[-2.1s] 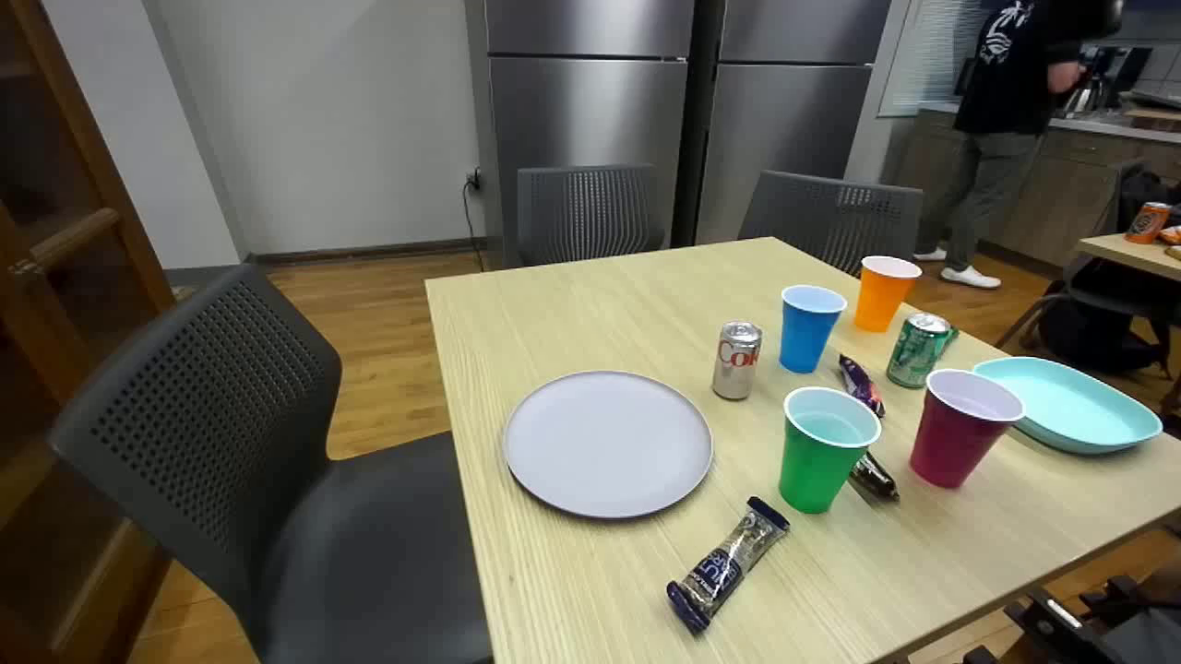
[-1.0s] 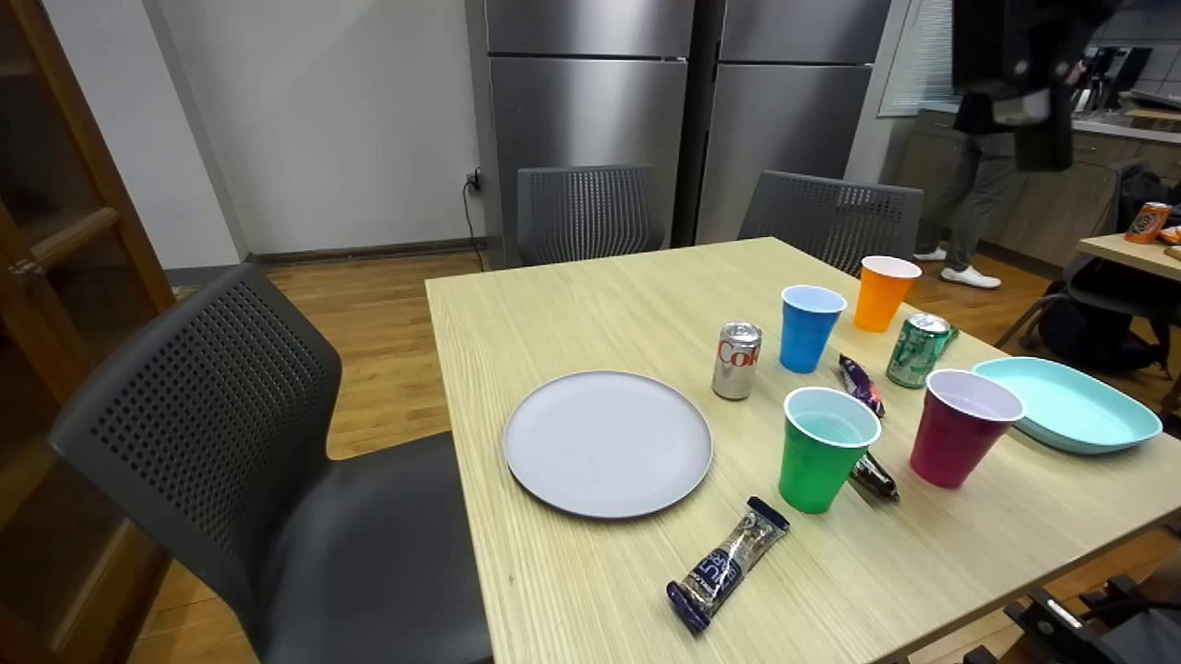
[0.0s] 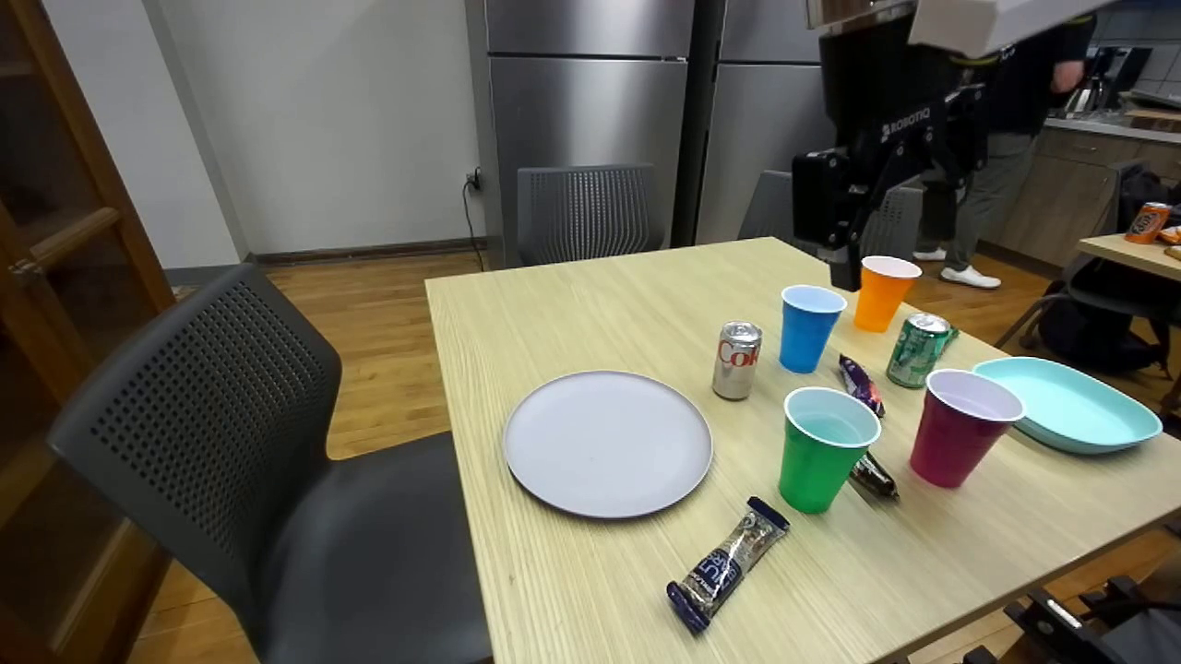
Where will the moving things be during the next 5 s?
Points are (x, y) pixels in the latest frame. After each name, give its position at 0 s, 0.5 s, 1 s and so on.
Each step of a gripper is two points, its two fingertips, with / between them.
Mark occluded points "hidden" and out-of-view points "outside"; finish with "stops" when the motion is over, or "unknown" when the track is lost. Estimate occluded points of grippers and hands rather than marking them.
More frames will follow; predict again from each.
gripper: (929, 237)/(851, 284) (879, 294)/(811, 338) (858, 344)/(794, 386) (861, 353)/(797, 395) (860, 353)/(797, 395) (862, 361)/(799, 402) (833, 380)/(775, 421) (831, 389)/(777, 433) (830, 397)/(779, 441) (822, 406)/(772, 450) (819, 419)/(772, 464)

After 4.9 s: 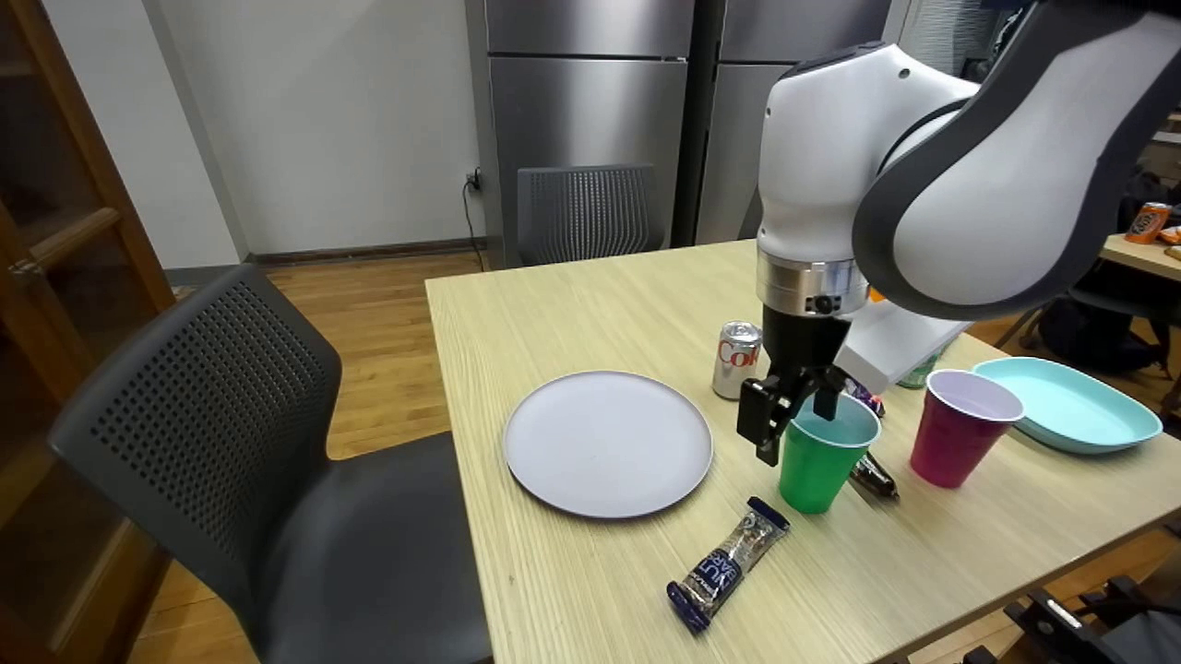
green plastic cup: (825, 448) (825, 448) (825, 448) (823, 448) (835, 443) (814, 408) (750, 395) (672, 398) (602, 403) (576, 409) (567, 417)
gripper: (818, 416)/(770, 460) (821, 423)/(775, 469) (814, 435)/(782, 467) (802, 452)/(796, 457) (814, 452)/(813, 453) (801, 409)/(800, 410) (728, 382)/(727, 383) (642, 386)/(641, 387) (572, 407)/(571, 408) (546, 412)/(544, 412) (537, 419)/(535, 420)

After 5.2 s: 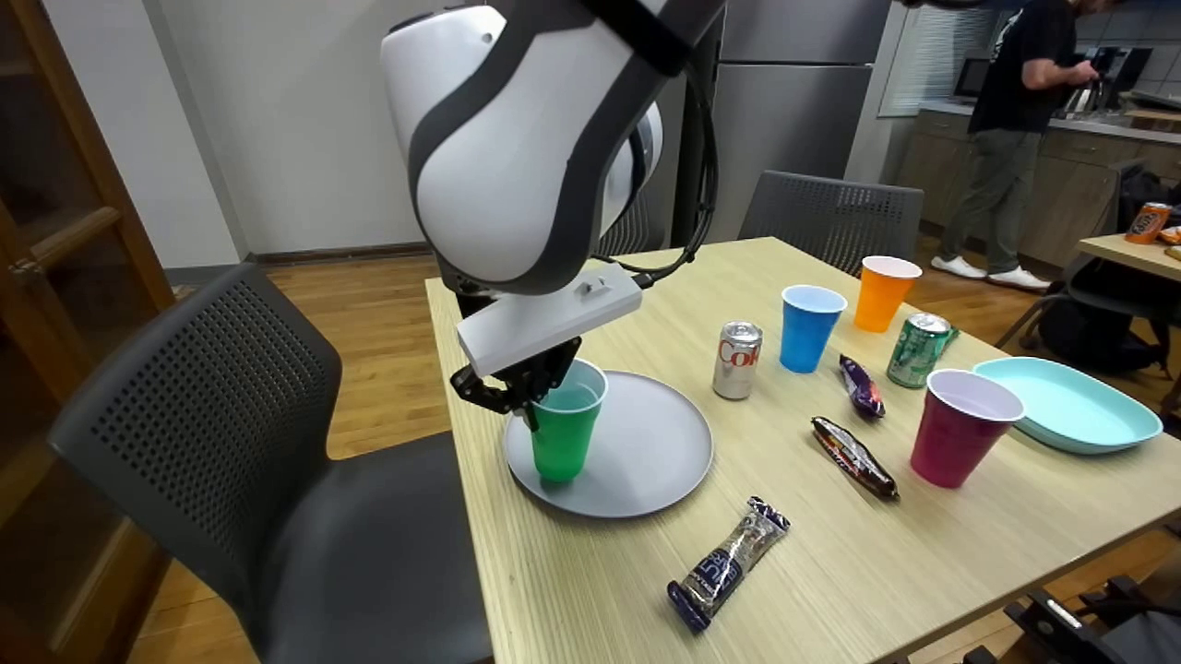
gripper: (534, 423)/(532, 423) (543, 415)/(517, 430) (553, 374)/(484, 412) (598, 352)/(521, 402) (680, 381)/(604, 438) (754, 447)/(668, 490) (777, 464)/(692, 508) (777, 494)/(684, 523) (775, 529)/(678, 528) (781, 562)/(686, 548) (791, 586)/(697, 570)

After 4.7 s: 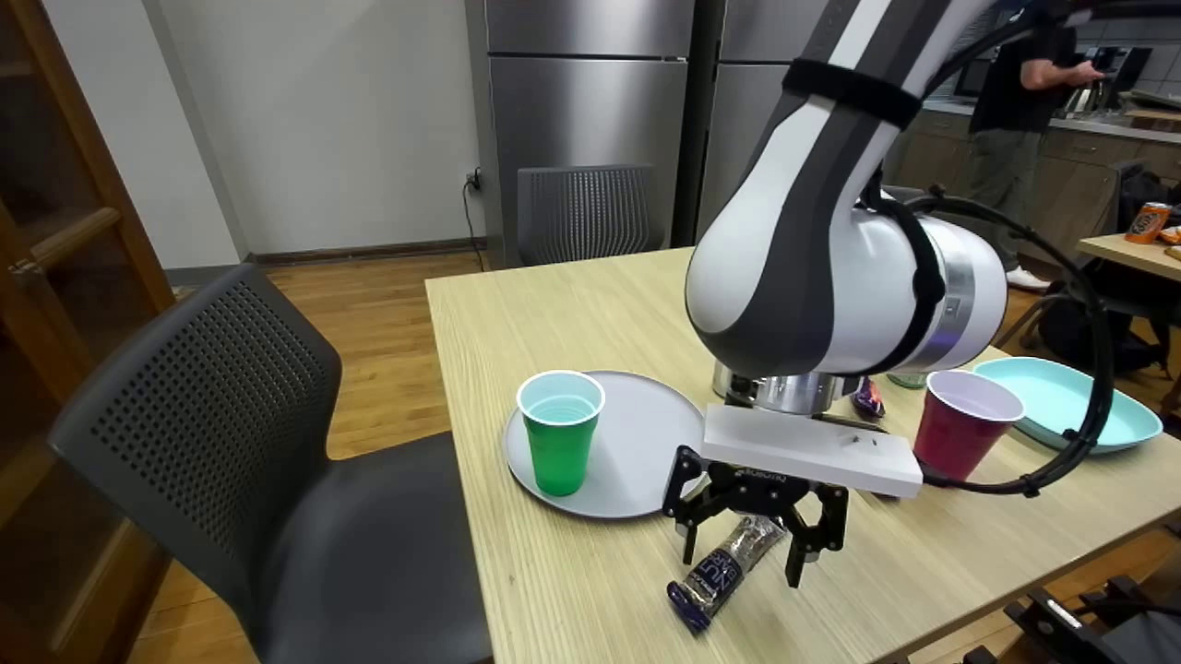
nut bar in dark blue wrapper: (729, 564) (729, 564) (740, 569) (744, 570) (747, 557) (753, 525) (772, 480) (797, 433) (835, 393) (876, 354) (917, 315)
gripper: (786, 575)/(692, 559) (791, 589)/(697, 572) (769, 595)/(712, 585) (756, 595)/(722, 589) (758, 587)/(724, 580) (764, 560)/(730, 553) (774, 507)/(740, 498) (804, 466)/(769, 457) (845, 412)/(810, 404) (872, 365)/(837, 356) (926, 335)/(891, 323)

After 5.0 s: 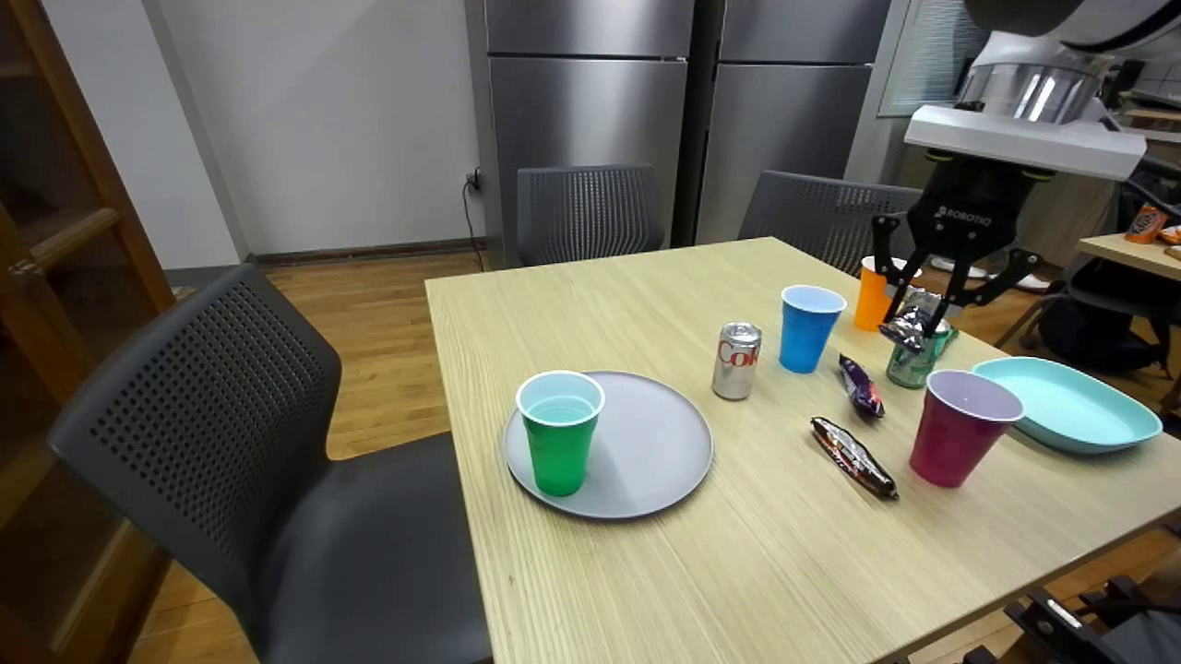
nut bar in dark blue wrapper: (917, 315) (968, 308) (1020, 300) (1057, 300) (1057, 316) (1053, 333) (1045, 350) (1044, 358) (1046, 361) (1033, 370) (964, 400)
gripper: (926, 335)/(891, 323) (985, 321)/(950, 309) (1035, 309)/(1001, 296) (1060, 308)/(1027, 294) (1068, 320)/(1037, 308) (1061, 334)/(1034, 322) (1061, 344)/(1035, 332) (1065, 345)/(1040, 333) (1073, 348)/(1049, 336) (1083, 350)/(1048, 333) (1107, 350)/(1038, 318)

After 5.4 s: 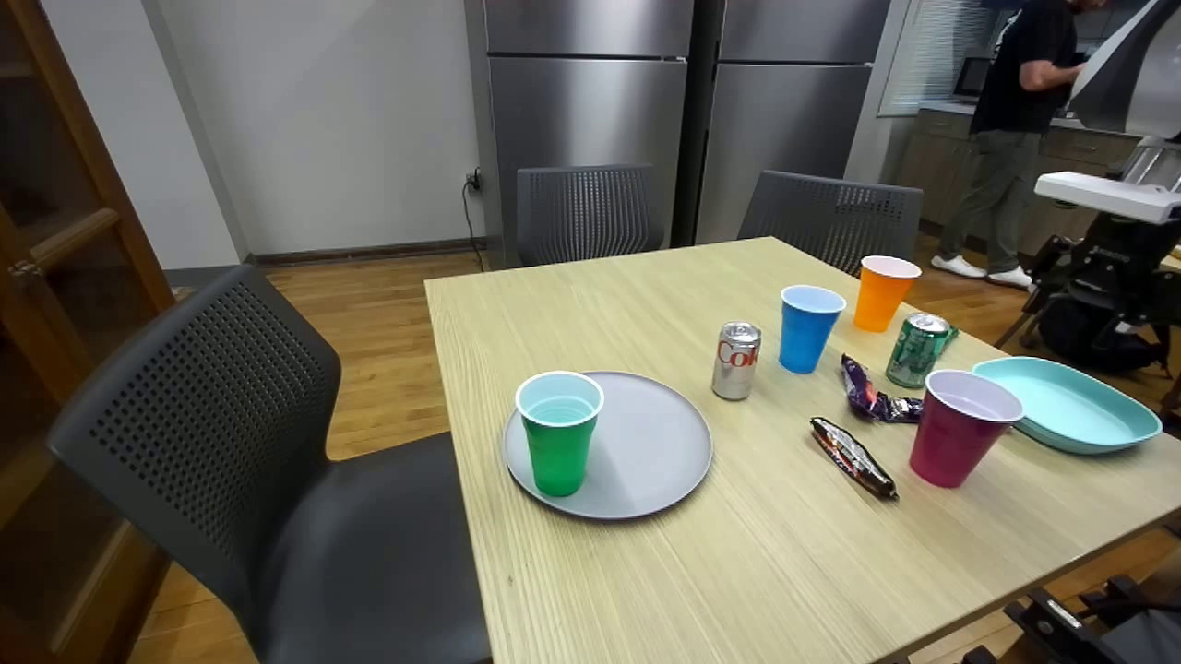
nut bar in dark blue wrapper: (928, 409) (928, 409) (928, 409) (928, 409) (928, 409) (928, 409) (928, 409) (928, 409) (928, 409) (935, 400) (948, 378)
gripper: (1102, 347)/(1033, 316) (1081, 347)/(1009, 314) (1074, 350)/(1000, 316) (1070, 358)/(997, 324) (1025, 394)/(962, 360) (1003, 411)/(948, 379) (999, 427)/(947, 395) (999, 438)/(949, 407) (977, 427)/(958, 415) (977, 423)/(959, 411) (986, 385)/(968, 373)

